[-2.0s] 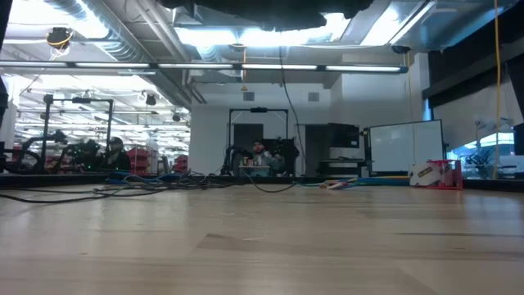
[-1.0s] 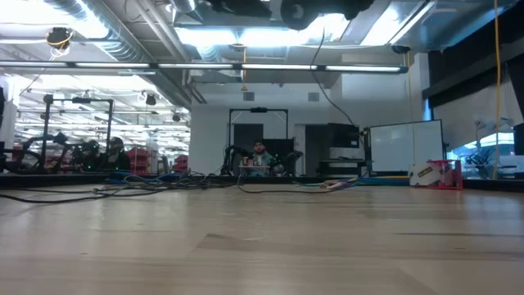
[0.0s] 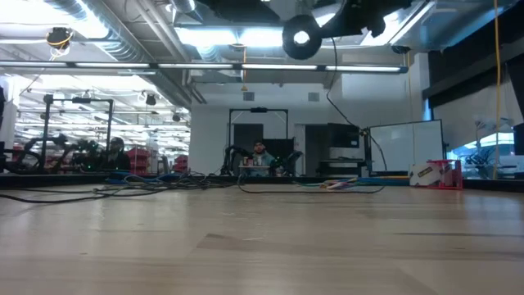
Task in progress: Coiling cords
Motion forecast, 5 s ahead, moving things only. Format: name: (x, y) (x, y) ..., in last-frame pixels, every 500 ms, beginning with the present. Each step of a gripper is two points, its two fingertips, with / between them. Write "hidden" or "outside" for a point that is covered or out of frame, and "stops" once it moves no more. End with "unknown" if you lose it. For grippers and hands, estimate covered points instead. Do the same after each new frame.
black ring-shaped spool: (302, 37) (298, 29) (300, 32) (303, 32) (299, 34) (296, 32) (289, 30) (284, 29) (286, 22) (295, 19) (300, 41)
thin black cord: (360, 130) (363, 127) (364, 128) (364, 129) (363, 130) (363, 129) (361, 128) (355, 129) (364, 125) (364, 125) (335, 137)
robot's left gripper: (274, 19)/(277, 21) (278, 10)/(282, 12) (277, 21)/(279, 24) (283, 7)/(283, 8) (285, 14)/(286, 13) (278, 9)/(278, 7) (280, 20)/(280, 19) (281, 16)/(281, 16) (282, 13)/(282, 13) (292, 2)/(292, 2) (294, 29)/(294, 29)
robot's right gripper: (314, 37)/(314, 37) (311, 29)/(311, 29) (312, 32)/(312, 32) (315, 30)/(315, 30) (310, 32)/(310, 32) (307, 37)/(307, 37) (302, 30)/(302, 30) (294, 32)/(293, 32) (341, 0)/(340, 1) (360, 64)/(363, 60) (355, 72)/(358, 66)

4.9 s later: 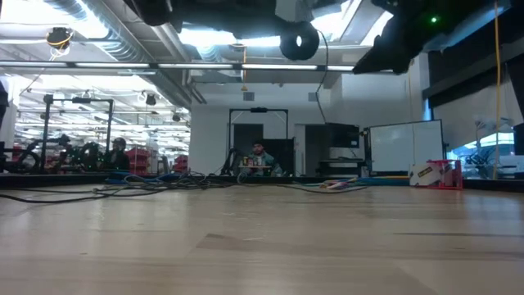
black ring-shaped spool: (300, 41) (303, 43) (301, 47) (303, 37) (303, 33) (304, 33) (326, 17) (330, 19) (327, 34) (329, 22) (329, 20)
thin black cord: (331, 137) (354, 136) (344, 138) (349, 135) (351, 134) (350, 133) (373, 125) (372, 124) (354, 129) stops
robot's left gripper: (293, 30)/(294, 30) (298, 28)/(299, 28) (298, 32)/(298, 32) (300, 21)/(300, 21) (301, 15)/(301, 15) (302, 11)/(303, 11) (278, 21)/(285, 24) (293, 48)/(299, 49) (301, 57)/(308, 60) (301, 57)/(308, 60) (309, 45)/(316, 46)
robot's right gripper: (352, 72)/(357, 66) (347, 61)/(348, 57) outside (327, 20)/(322, 20) (313, 23)/(309, 22) (310, 24)/(310, 24) (334, 8)/(334, 8) (338, 11)/(339, 11) (334, 37)/(334, 37) (340, 21)/(340, 21) (339, 19)/(340, 19)

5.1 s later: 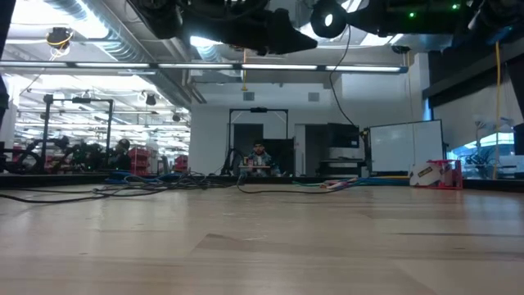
black ring-shaped spool: (329, 20) (329, 20) (328, 23) (327, 20) (327, 20) (323, 36) (320, 51) (316, 61) (311, 50) (305, 40) (303, 35)
thin black cord: (354, 126) (354, 126) (354, 126) (353, 125) (338, 126) (329, 126) (320, 126) (312, 125) (309, 126) (305, 126) (310, 126)
robot's left gripper: (309, 45)/(315, 45) (330, 55)/(338, 54) (332, 67)/(342, 68) (328, 79)/(333, 80) (326, 84)/(326, 84) (303, 88)/(304, 88) (283, 60)/(283, 60) (298, 47)/(299, 47) (317, 35)/(317, 35) (322, 45)/(322, 45) (316, 61)/(321, 61)
robot's right gripper: (340, 18)/(340, 19) (339, 18)/(340, 18) (338, 21)/(339, 21) (337, 19)/(338, 19) (337, 20)/(337, 20) (335, 23)/(335, 23) (332, 41)/(332, 41) (325, 60)/(325, 60) (315, 61)/(315, 61) (313, 49)/(313, 49) (312, 32)/(312, 32)

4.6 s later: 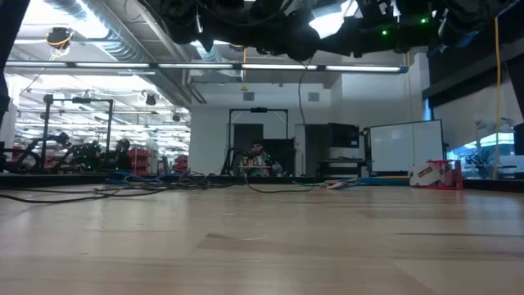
black ring-shaped spool: (304, 38) (303, 35) (302, 32) (301, 29) (301, 25) (300, 20) (299, 18) (294, 23) stops
thin black cord: (305, 126) (311, 126) (317, 125) (323, 124) stops
robot's left gripper: (321, 47)/(321, 46) (313, 67)/(319, 69) (309, 83)/(315, 85) (302, 79)/(307, 81) (282, 29)/(287, 26) (283, 18)/(289, 15) (287, 20)/(292, 17) (288, 23)/(291, 21) (287, 28)/(291, 26) stops
robot's right gripper: (312, 45)/(312, 45) (312, 31)/(313, 31) (312, 33)/(312, 33) (312, 35)/(312, 36) (312, 35)/(312, 35) (311, 28)/(311, 28) (306, 26)/(306, 26) (302, 29)/(302, 30) stops

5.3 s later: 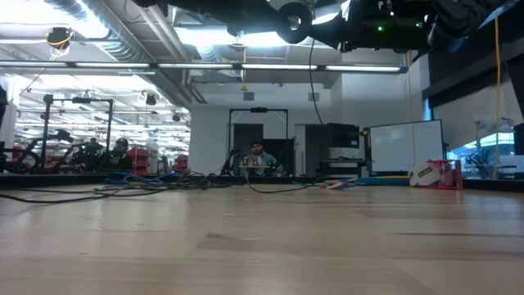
black ring-shaped spool: (293, 23) (293, 24) (293, 25) (293, 25) (293, 25) (293, 23) (296, 19) (299, 21) (303, 32) (305, 48) (291, 54)
thin black cord: (322, 124) (320, 124) (319, 124) (319, 124) (319, 124) (339, 124) (324, 123) (296, 125) (276, 125) (275, 126) (282, 132)
robot's left gripper: (287, 26)/(290, 24) (260, 7)/(264, 6) (284, 13)/(287, 11) (306, 45)/(311, 46) (305, 54)/(309, 55) (321, 55)/(321, 55) (318, 70)/(318, 70) (291, 89)/(291, 89) (271, 59)/(271, 59) (276, 25)/(276, 25) (292, 24)/(292, 24)
robot's right gripper: (302, 29)/(302, 29) (303, 32)/(303, 32) (303, 31)/(303, 31) (303, 31)/(303, 31) (303, 32)/(303, 32) (303, 30)/(303, 30) (303, 21)/(303, 22) (307, 22)/(307, 22) (313, 38)/(313, 38) (313, 56)/(313, 56) (300, 63)/(300, 63)

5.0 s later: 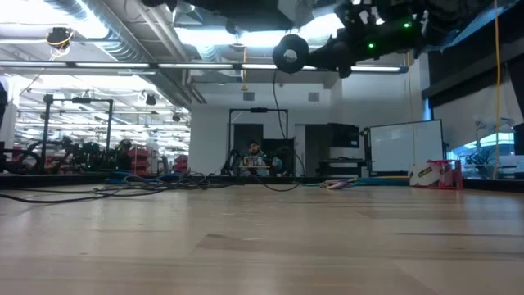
black ring-shaped spool: (291, 54) (292, 52) (292, 36) (291, 31) (291, 30) (291, 30) (291, 34) (292, 40) (294, 38) stops
thin black cord: (282, 132) (287, 133) (292, 131) (293, 129) (287, 128) (281, 128) (242, 124) (255, 122) stops
robot's left gripper: (292, 24)/(292, 24) (309, 35)/(310, 35) (303, 46)/(309, 47) (304, 53)/(310, 55) (300, 43)/(306, 46) (297, 51)/(304, 53) (269, 29)/(274, 31) (260, 22)/(259, 19) (278, 13)/(282, 12) (281, 22)/(285, 22) (289, 26)/(289, 26)
robot's right gripper: (300, 63)/(300, 63) (295, 58)/(295, 58) (294, 52)/(294, 52) (292, 46)/(293, 46) (293, 48)/(293, 48) (293, 48)/(293, 48) (293, 53)/(293, 53) (293, 58)/(294, 58) (291, 52)/(291, 52) (291, 53)/(291, 53) (291, 49)/(291, 49)

